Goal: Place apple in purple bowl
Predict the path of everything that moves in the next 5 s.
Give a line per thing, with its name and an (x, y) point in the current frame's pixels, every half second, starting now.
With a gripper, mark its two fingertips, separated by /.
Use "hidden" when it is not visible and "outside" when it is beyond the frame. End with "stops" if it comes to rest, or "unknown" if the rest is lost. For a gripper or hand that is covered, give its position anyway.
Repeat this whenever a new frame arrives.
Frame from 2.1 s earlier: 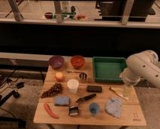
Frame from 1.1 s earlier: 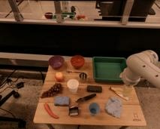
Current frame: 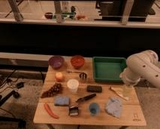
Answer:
robot's right gripper: (124, 94)/(120, 76) (119, 93)/(115, 74) (100, 92)/(95, 74) (91, 92)/(85, 73) (91, 92)/(85, 73) (83, 89)/(78, 71) (69, 84)/(64, 68) (62, 81)/(57, 65) (61, 80)/(55, 65) (59, 79)/(54, 65) (58, 79)/(53, 65)

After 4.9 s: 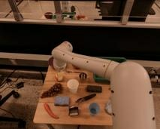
red-yellow apple: (59, 77) (59, 77) (59, 77) (59, 77) (59, 77) (58, 76) (58, 72) (57, 67) (55, 62) (53, 60) (53, 60)
robot's right gripper: (58, 79)/(53, 65) (60, 79)/(53, 66) (60, 80)/(51, 69) (61, 80)/(52, 70) (62, 80)/(55, 71) (58, 77)/(57, 75) (57, 72)/(56, 70) (57, 67)/(56, 65) (55, 61)/(53, 59) (52, 59)/(51, 57) (54, 62)/(50, 54)

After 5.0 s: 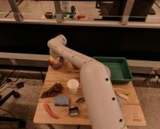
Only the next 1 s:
red-yellow apple: (53, 60) (53, 60) (56, 62)

